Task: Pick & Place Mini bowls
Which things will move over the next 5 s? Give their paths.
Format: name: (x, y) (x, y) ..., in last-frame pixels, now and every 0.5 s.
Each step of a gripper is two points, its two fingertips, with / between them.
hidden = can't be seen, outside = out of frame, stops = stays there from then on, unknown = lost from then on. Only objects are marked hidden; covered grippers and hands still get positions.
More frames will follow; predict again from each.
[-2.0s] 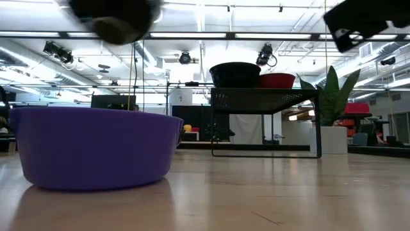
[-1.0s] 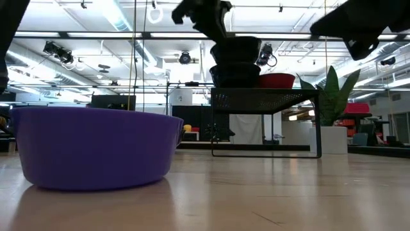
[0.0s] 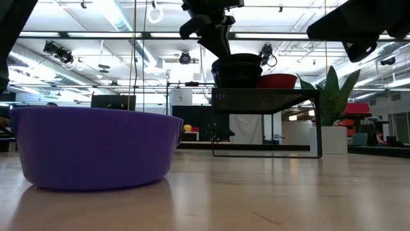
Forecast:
robot's left gripper: (231, 61)/(230, 62) (232, 60)/(229, 62) (237, 47)/(233, 50) (241, 44)/(239, 43) (245, 49)/(245, 49) (257, 49)/(257, 49) (259, 46)/(259, 46) (182, 12)/(182, 12) (76, 78)/(75, 78) (71, 115)/(70, 117) (71, 125)/(68, 129)
robot's right gripper: (308, 33)/(307, 34) (308, 33)/(307, 34) (308, 33)/(308, 34) (308, 33)/(308, 34) (308, 33)/(308, 34) (308, 33)/(308, 34) (308, 34)/(308, 35) (308, 35)/(308, 35) (284, 42)/(284, 43) (265, 46)/(265, 47) (265, 47)/(265, 48)

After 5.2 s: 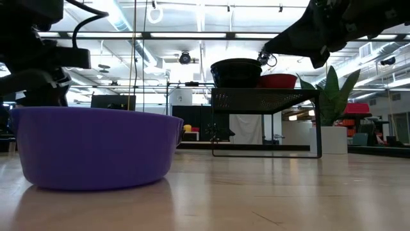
red bowl: hidden hidden hidden hidden hidden (172, 47) (173, 48) (186, 61) (237, 86) (319, 83) (314, 27)
robot's left gripper: (70, 127)/(67, 131) (66, 129)/(61, 133) (65, 130)/(65, 130) (103, 79)/(102, 78) (137, 24)/(137, 23) (151, 14)/(150, 13) (152, 15)/(152, 14) (160, 17)/(159, 16) (171, 23)/(166, 15) (169, 30)/(163, 21) (172, 33)/(167, 25)
robot's right gripper: (265, 48)/(265, 48) (265, 48)/(265, 48) (265, 48)/(265, 48) (270, 26)/(270, 27) outside outside (202, 1)/(193, 15) (208, 21)/(207, 21) (239, 62)/(239, 62) (365, 51)/(365, 51) outside

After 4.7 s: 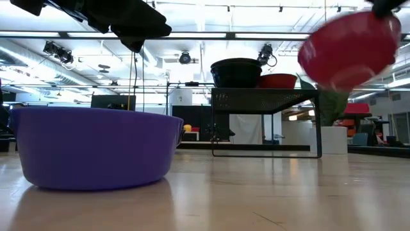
red bowl: (349, 50) (290, 12) (273, 57) (274, 64) (276, 72) (277, 79) stops
robot's left gripper: (170, 30)/(164, 22) (174, 35)/(170, 28) (175, 36)/(170, 29) (174, 37)/(170, 30) stops
robot's right gripper: (373, 20)/(373, 20) outside (277, 43)/(277, 43) (277, 61)/(277, 61) (276, 68)/(276, 68) (277, 69)/(276, 68) (281, 68)/(279, 66) (276, 57)/(276, 57) (276, 67)/(276, 67) stops

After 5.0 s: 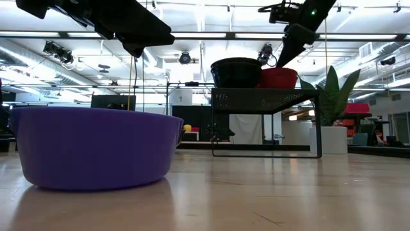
purple plastic bowl: (96, 148) (96, 148) (96, 148) (96, 148) (92, 143) (157, 89) (215, 45) (238, 33) (246, 36) (356, 81) (291, 0)
robot's left gripper: (174, 39)/(169, 32) (164, 30)/(157, 22) outside (54, 74)/outside (34, 142)/outside (106, 83)/(104, 83) outside (216, 4)/(215, 4) outside (204, 48)/(195, 44) (198, 94)/(195, 93)
robot's right gripper: (277, 68)/(277, 68) (264, 12)/(264, 12) (277, 17)/(277, 17) (276, 28)/(276, 29) (273, 31)/(273, 31) (272, 10)/(271, 11) outside outside/(261, 1) (269, 20)/(264, 24) (382, 56)/(380, 56) outside

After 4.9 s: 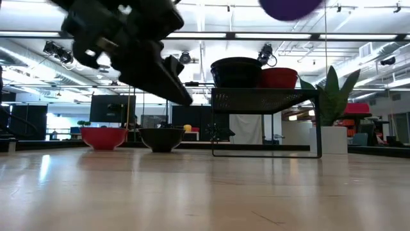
robot's left gripper: (191, 102)/(186, 101) (205, 83)/(207, 82) (195, 95)/(197, 95) (195, 95)/(197, 94) (195, 95)/(197, 94) (195, 95)/(197, 95) (184, 75)/(185, 74) (142, 32)/(142, 32) (148, 97)/(148, 97) (164, 130)/(162, 135) (165, 133)/(165, 134)
robot's right gripper: outside (240, 25)/(241, 26) (234, 72)/(234, 72) (235, 79)/(235, 80) (235, 84)/(236, 84) (233, 78)/(237, 81) (236, 18)/(236, 21) outside (273, 23)/(272, 24) (270, 16)/(269, 18) (270, 15)/(269, 17)

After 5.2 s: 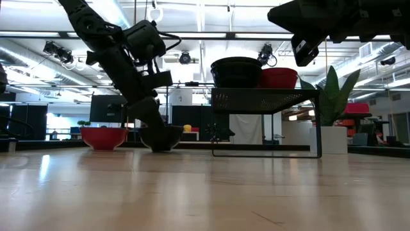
black bowl: (161, 138) (158, 114) (204, 17) (238, 42) (236, 49) (238, 64) stops
robot's left gripper: (166, 132)/(166, 132) (162, 104)/(162, 105) (206, 2)/(206, 2) (239, 29)/(239, 29) (238, 37)/(238, 37) (242, 52)/(242, 52) (242, 54)/(242, 54) (241, 50)/(241, 50) (241, 49)/(241, 49) (240, 51)/(240, 51) (242, 45)/(243, 44)

